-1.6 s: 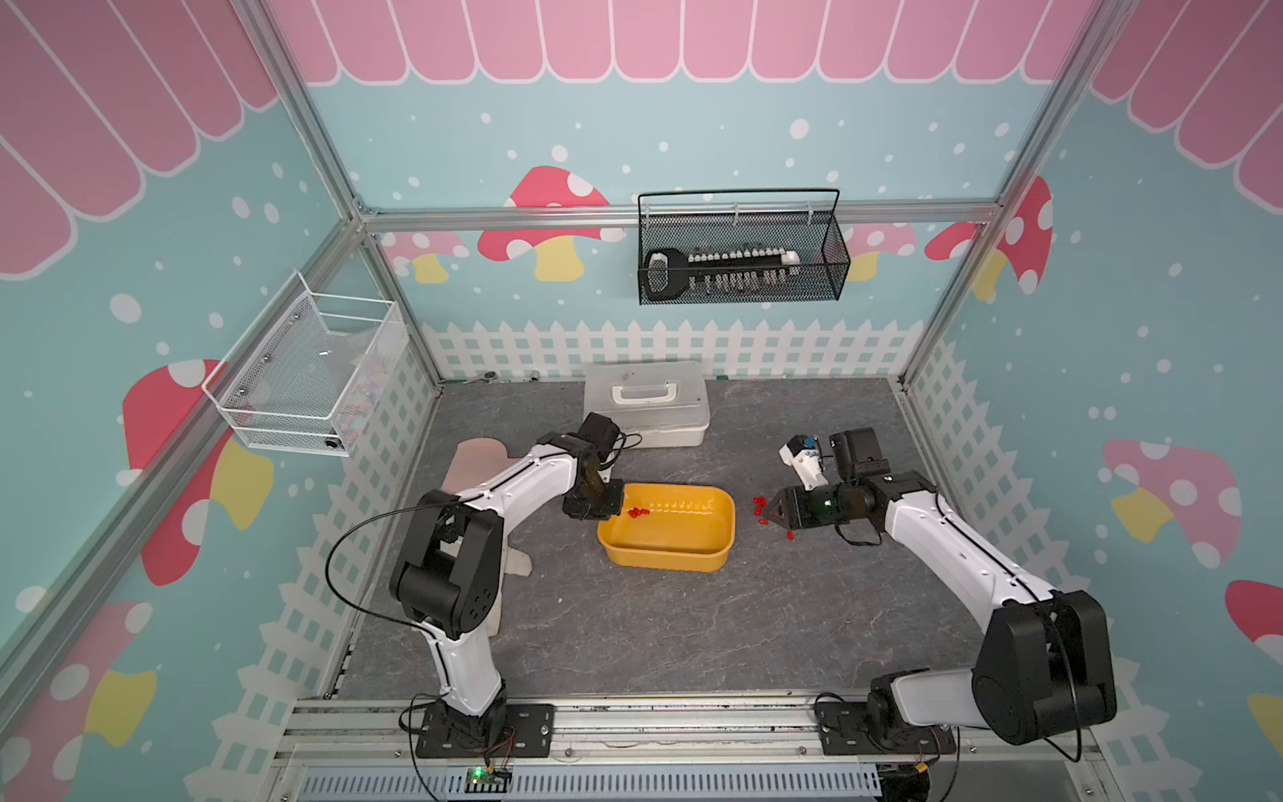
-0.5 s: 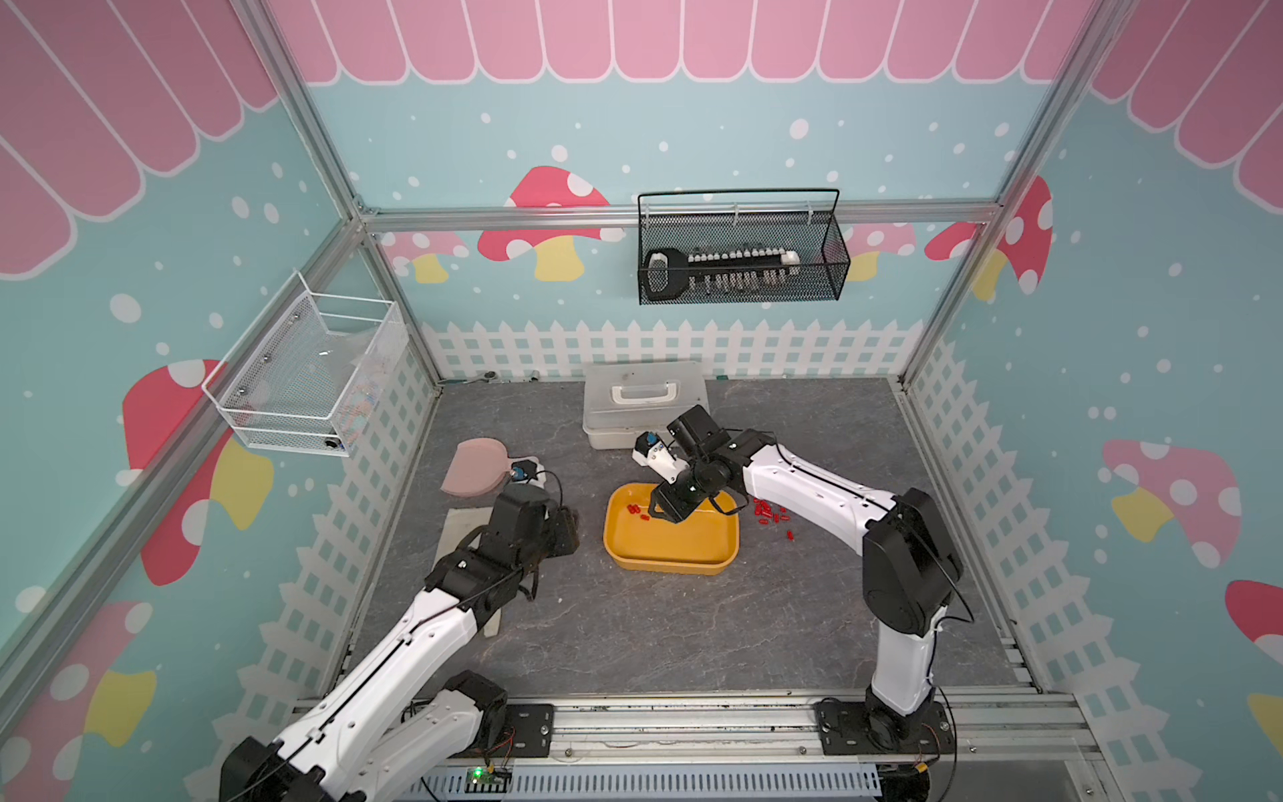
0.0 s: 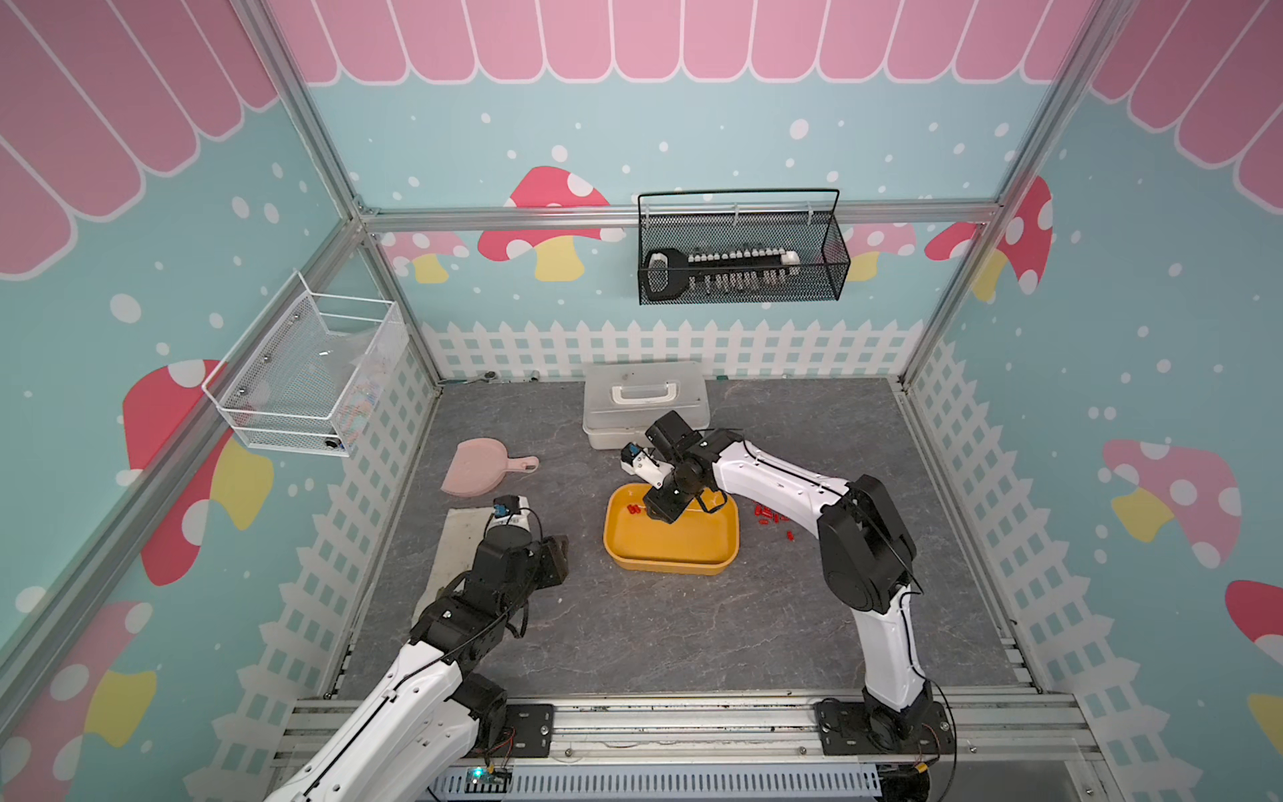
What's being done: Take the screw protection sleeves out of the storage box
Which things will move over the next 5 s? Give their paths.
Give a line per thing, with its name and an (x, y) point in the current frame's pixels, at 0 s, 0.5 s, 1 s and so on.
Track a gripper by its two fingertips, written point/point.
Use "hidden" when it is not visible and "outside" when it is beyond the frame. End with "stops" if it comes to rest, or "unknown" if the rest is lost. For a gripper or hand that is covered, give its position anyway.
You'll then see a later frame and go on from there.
robot's left gripper: (541, 546)/(566, 540) (535, 552)/(560, 546) (529, 556)/(554, 548) (538, 555)/(561, 549) (541, 553)/(565, 548) (543, 553)/(567, 548) (582, 521)/(605, 518) (649, 504)/(673, 506) (661, 505)/(683, 507) (655, 503)/(677, 505) (646, 505)/(668, 507)
robot's right gripper: (651, 515)/(663, 501) (645, 517)/(654, 502) (645, 512)/(653, 498) (647, 509)/(652, 500) (646, 507)/(648, 503) (651, 497)/(654, 494) (698, 493)/(701, 490) (755, 513)/(759, 512) (774, 521)/(778, 520) (775, 535)/(778, 534) (774, 536)/(779, 535)

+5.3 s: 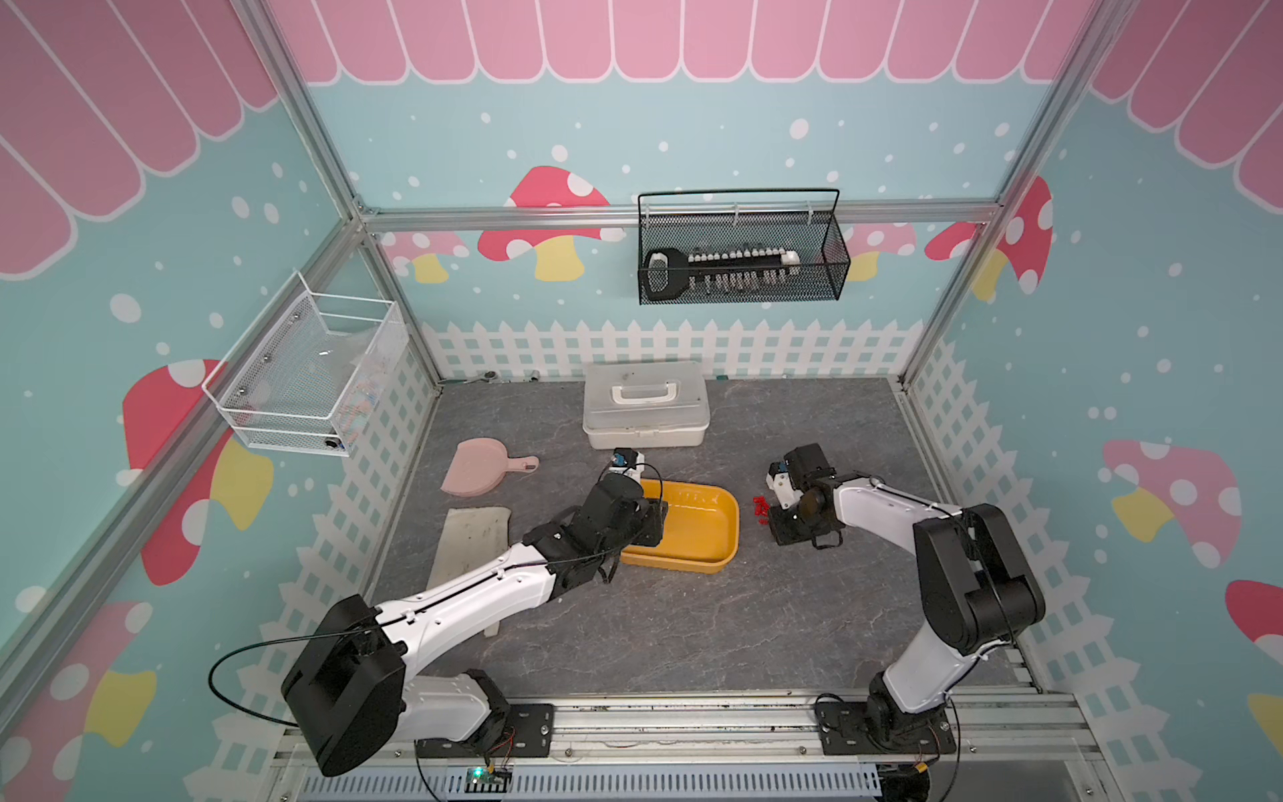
robot's left gripper: (644, 505)/(667, 507) (641, 505)/(664, 507) (616, 509)/(640, 510) (559, 530)/(583, 527) (572, 536)/(596, 532) (571, 542)/(593, 537) stops
robot's right gripper: (776, 535)/(781, 534) (776, 528)/(786, 527) (771, 520)/(788, 516) (740, 508)/(754, 501) (679, 493)/(690, 488) (649, 496)/(659, 492) (641, 500)/(651, 495) (637, 508)/(645, 504) stops

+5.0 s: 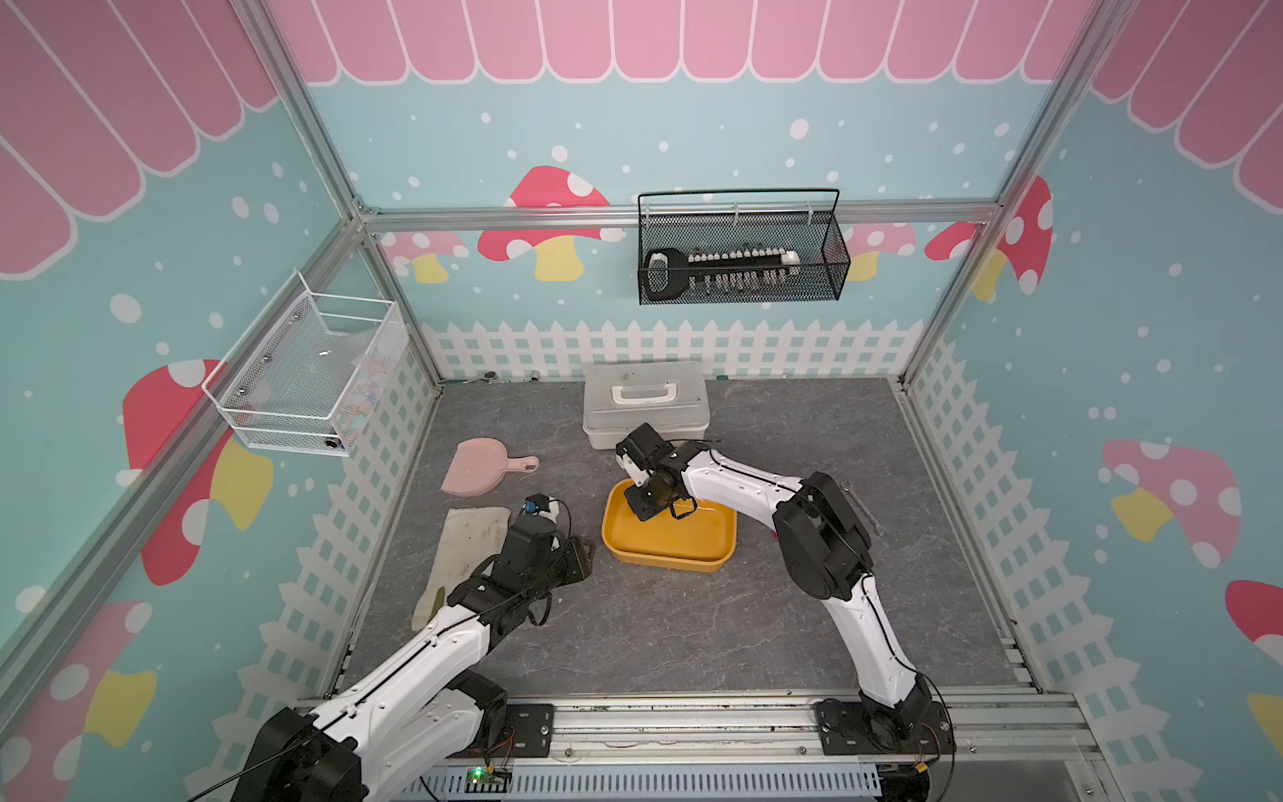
robot's right gripper: (640, 506)/(645, 503) (638, 505)/(644, 501) (637, 508)/(643, 505) (638, 506)/(640, 505) (643, 489)/(646, 487) (688, 498)/(692, 496) (764, 515)/(767, 514) (786, 529)/(790, 528) stops

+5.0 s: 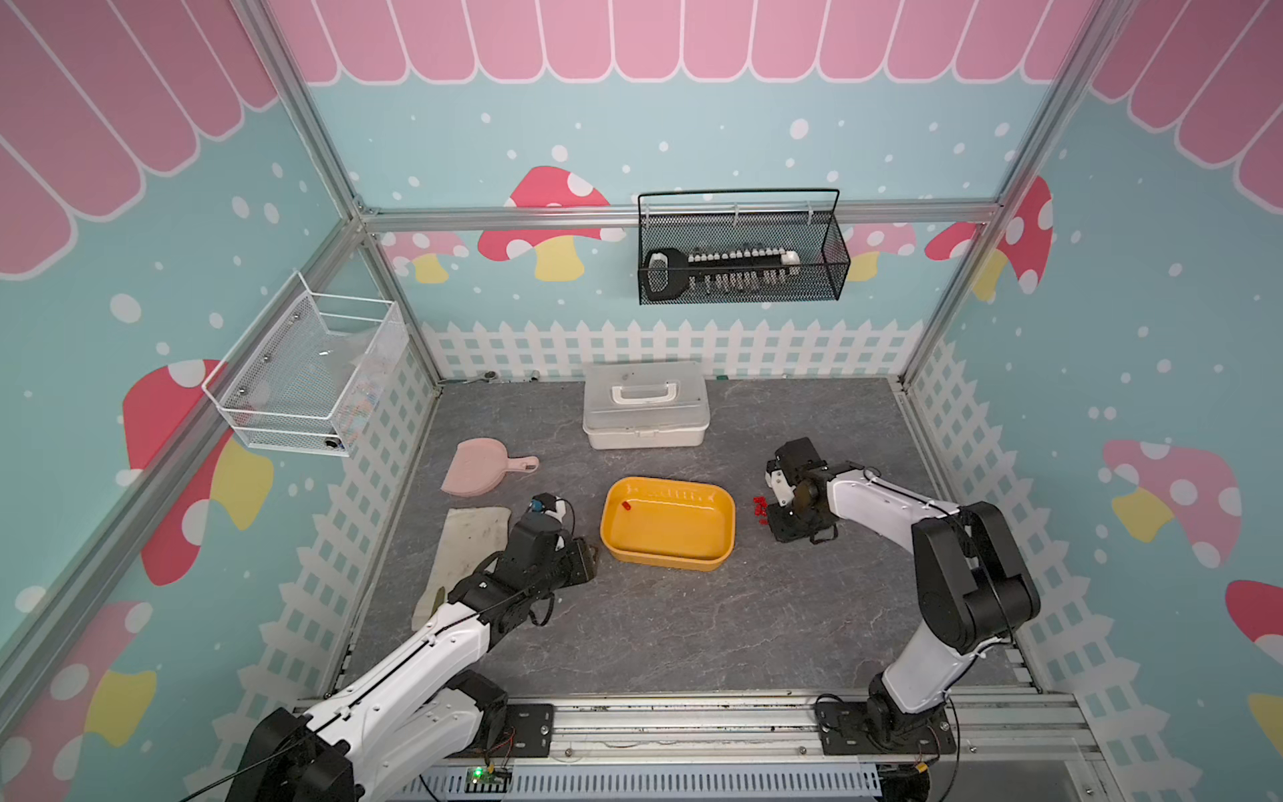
robot's left gripper: (578, 554)/(600, 549) (579, 555)/(601, 550) (580, 553)/(601, 548) (580, 545)/(600, 538) (583, 534)/(600, 526) (587, 515)/(604, 508) (590, 514)/(606, 507) (588, 511)/(606, 505) (587, 509)/(604, 503) (578, 528)/(596, 521) (580, 545)/(597, 537)
robot's right gripper: (779, 533)/(788, 531) (778, 502)/(789, 499) (747, 496)/(755, 492) (671, 500)/(679, 494) (635, 505)/(644, 499) (630, 508)/(639, 501) (623, 507)/(633, 499) (624, 509)/(633, 502) (625, 507)/(630, 503) (631, 492)/(636, 488) (664, 491)/(669, 487)

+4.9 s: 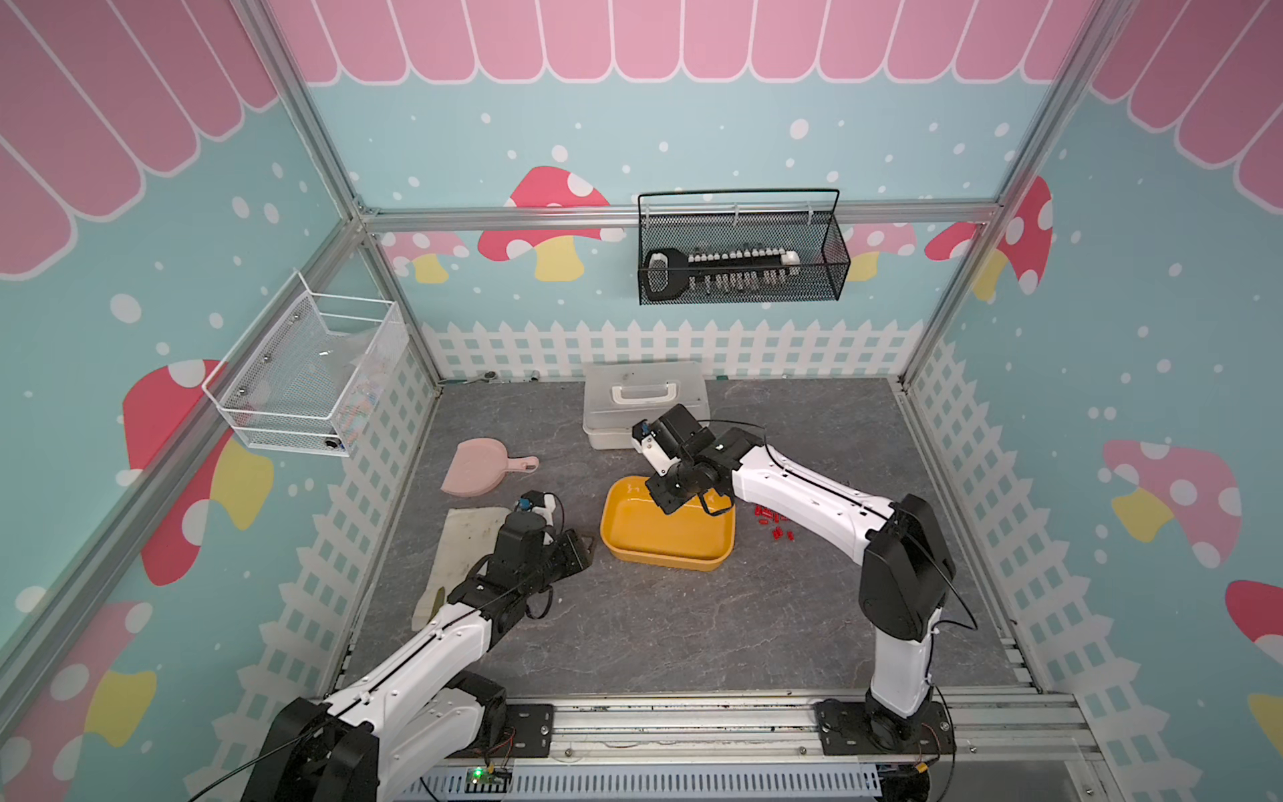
robot's left gripper: (580, 544)/(597, 537) (581, 551)/(597, 543) (583, 555)/(600, 547) (606, 552)/(624, 547) (644, 561)/(665, 560) (663, 568)/(684, 570) (676, 571)/(697, 573) (684, 566)/(704, 568) (694, 553)/(715, 555) (693, 549)/(714, 552) (641, 497)/(663, 498)
robot's right gripper: (658, 492)/(663, 488) (711, 483)/(717, 479) (758, 500)/(764, 498) (764, 510)/(769, 509) (765, 530)/(770, 528) (767, 539)/(772, 537) (765, 537)/(770, 535) (766, 534)/(771, 532) (765, 534)/(772, 531) (763, 533)/(775, 528) (749, 506)/(764, 501)

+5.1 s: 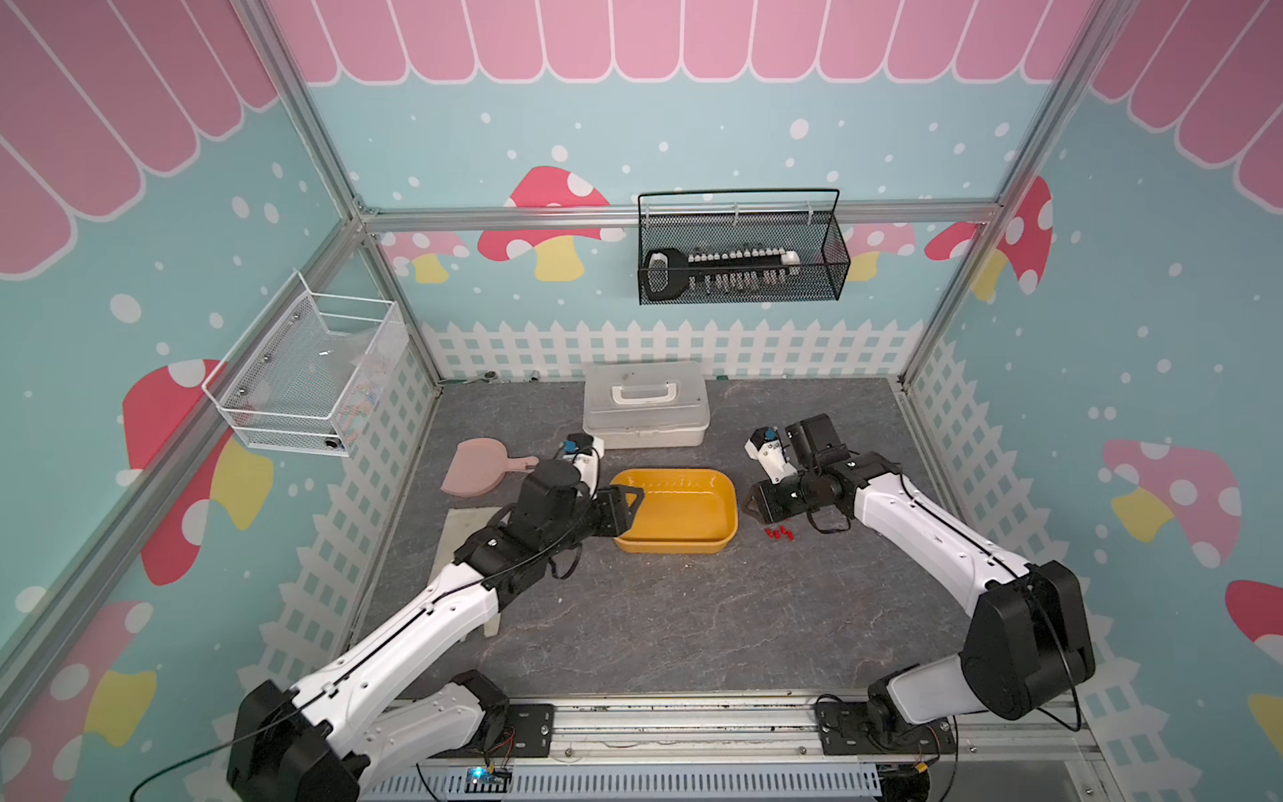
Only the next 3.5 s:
robot's left gripper: (619, 495)/(641, 494) (565, 526)/(586, 520) (559, 518)/(582, 511) (519, 467)/(554, 462) (488, 486)/(524, 479) (495, 491)/(531, 486) (497, 474)/(546, 471) (498, 476)/(546, 473)
robot's right gripper: (743, 508)/(759, 503) (722, 520)/(739, 518) (715, 518)/(732, 516) (754, 458)/(800, 441) (794, 489)/(841, 472) (812, 490)/(861, 480) stops

